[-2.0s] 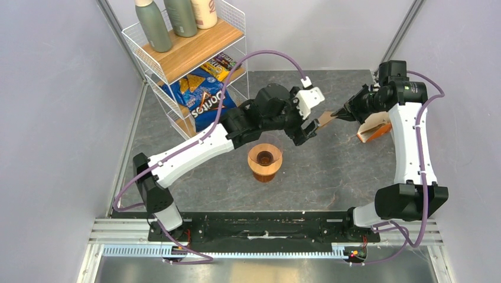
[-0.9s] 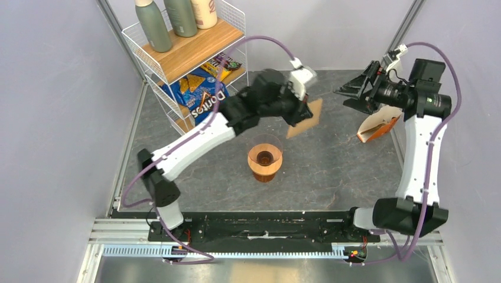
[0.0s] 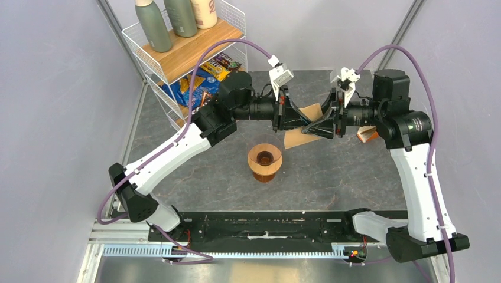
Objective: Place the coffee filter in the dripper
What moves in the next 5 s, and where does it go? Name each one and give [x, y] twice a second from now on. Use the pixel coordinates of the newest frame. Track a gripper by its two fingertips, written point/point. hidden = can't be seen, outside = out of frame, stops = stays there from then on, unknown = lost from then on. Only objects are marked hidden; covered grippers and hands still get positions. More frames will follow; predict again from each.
brown paper coffee filter: [305, 127] [300, 133] [292, 173] [251, 187] [236, 188] [236, 188] [236, 189] [237, 193] [245, 193] [268, 187] [282, 184]
robot's left gripper: [312, 123]/[312, 123] [307, 129]/[307, 129] [302, 131]/[302, 131] [285, 140]/[287, 155] [224, 171]/[227, 191] [226, 181]/[224, 200] [230, 183]/[225, 200] [229, 190]/[226, 197] [231, 190]/[230, 191] [264, 183]/[264, 184] [278, 177]/[277, 177]
robot's right gripper: [302, 129]/[303, 123] [298, 132]/[298, 132] [299, 142]/[300, 128] [307, 162]/[310, 144] [313, 181]/[320, 162] [314, 178]/[323, 159] [316, 178]/[326, 159] [317, 176]/[326, 158] [312, 179]/[319, 163] [294, 169]/[298, 163] [286, 182]/[289, 178]

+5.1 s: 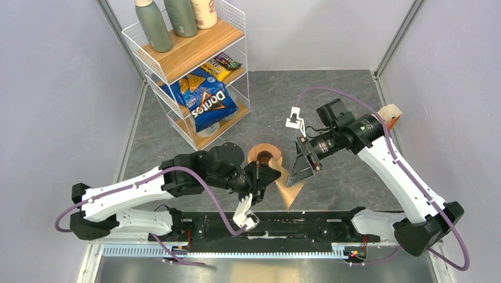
brown paper coffee filter: [286, 184] [286, 181] [290, 167] [290, 154] [293, 162] [290, 162] [290, 154] [288, 159] [288, 168] stops
robot's left gripper: [280, 175]/[280, 176] [284, 160]/[272, 178] [273, 151]/[271, 183] [285, 157]/[287, 167] [286, 168]/[286, 168] [283, 157]/[283, 157] [282, 158]/[282, 158] [269, 154]/[269, 170] [279, 155]/[279, 163] [281, 159]/[280, 165] [281, 165]/[280, 168]
robot's right gripper: [286, 183]/[288, 179] [289, 177]/[289, 177] [296, 159]/[296, 159] [298, 151]/[298, 151] [304, 173]/[305, 148] [301, 162]/[301, 162] [297, 166]/[297, 147] [300, 162]/[300, 162] [297, 169]/[297, 169] stops

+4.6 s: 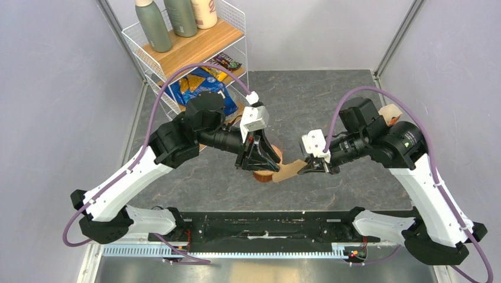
brown paper coffee filter: [288, 170] [288, 171] [288, 172] [288, 173] [287, 172] [287, 169] [287, 167] [285, 166] [283, 164] [284, 155] [286, 145]
robot's left gripper: [280, 162]/[280, 168] [281, 167]/[281, 167] [283, 166]/[283, 166] [286, 165]/[286, 165] [287, 165]/[287, 165] [283, 158]/[282, 166] [281, 156]/[282, 165] [280, 156]/[281, 168] [282, 153]/[283, 161] [285, 157]/[285, 157] [288, 148]/[288, 148]
robot's right gripper: [297, 172]/[297, 172] [297, 172]/[297, 172] [297, 171]/[297, 171] [296, 172]/[296, 172] [291, 166]/[291, 166] [293, 167]/[293, 167] [292, 167]/[292, 167] [292, 166]/[292, 166] [290, 167]/[290, 167] [290, 172]/[289, 154] [296, 164]/[298, 138]

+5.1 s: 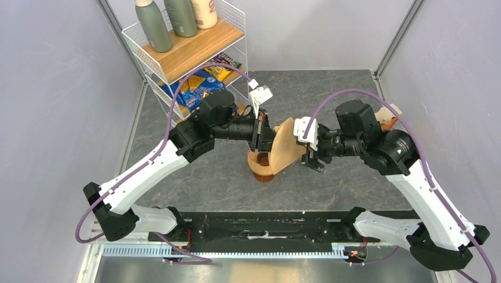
robot's left gripper: [288, 147]/[288, 147] [287, 147]/[287, 147] [288, 145]/[292, 149] [291, 147]/[291, 147] [291, 146]/[291, 146] [290, 146]/[292, 147] [283, 143]/[289, 147] [272, 133]/[279, 143] [286, 140]/[286, 140] stops
robot's right gripper: [297, 162]/[299, 140] [298, 158]/[299, 148] [296, 156]/[296, 149] [294, 158]/[295, 142] [292, 156]/[294, 136] [293, 149]/[294, 142] [295, 150]/[296, 148] [298, 153]/[298, 153] [296, 155]/[297, 151] [294, 167]/[298, 141] [288, 160]/[292, 139]

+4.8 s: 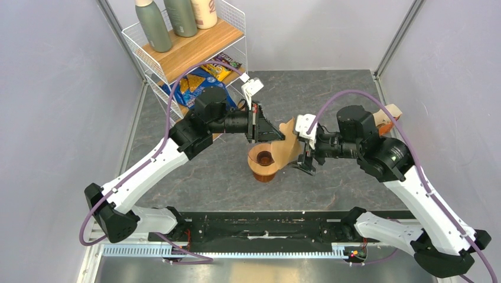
brown paper coffee filter: [286, 144] [287, 142] [287, 146] [286, 153] [285, 154] [277, 146] [269, 141] [266, 145] [265, 150] stops
robot's left gripper: [285, 137]/[285, 137] [283, 138]/[283, 138] [275, 138]/[279, 144] [275, 140]/[277, 148] [279, 149]/[279, 156] [273, 139]/[273, 139] [258, 134]/[258, 134] [256, 147]/[260, 149] [234, 121]/[247, 130] [218, 108]/[231, 113] [215, 101]/[228, 105]
robot's right gripper: [288, 163]/[293, 138] [290, 154]/[292, 144] [292, 153]/[292, 153] [290, 160]/[290, 160] [288, 161]/[288, 161] [290, 169]/[294, 144] [294, 157]/[306, 135] [288, 146]/[298, 132] [277, 133]/[278, 129] [268, 154]/[268, 154] [264, 155]/[264, 155]

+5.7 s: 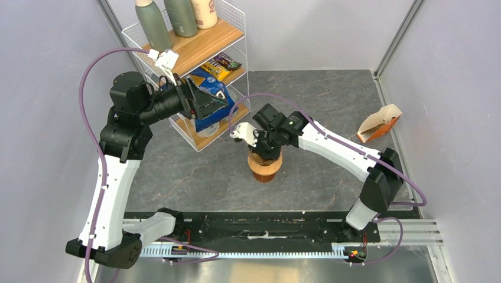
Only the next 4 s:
robot's left gripper: [215, 97]/[226, 101] [216, 97]/[227, 100] [218, 98]/[229, 101] [218, 99]/[229, 101] [218, 101]/[229, 103] [216, 106]/[229, 111] [205, 121]/[221, 130] [189, 142]/[208, 149] [167, 149]/[191, 152]
robot's right gripper: [264, 159]/[265, 158] [264, 160]/[265, 156] [261, 155]/[261, 153] [265, 160]/[265, 159] [262, 157]/[263, 154] [265, 151]/[266, 147] [300, 131]/[304, 126] [322, 145]/[343, 137] [326, 153]/[349, 145]

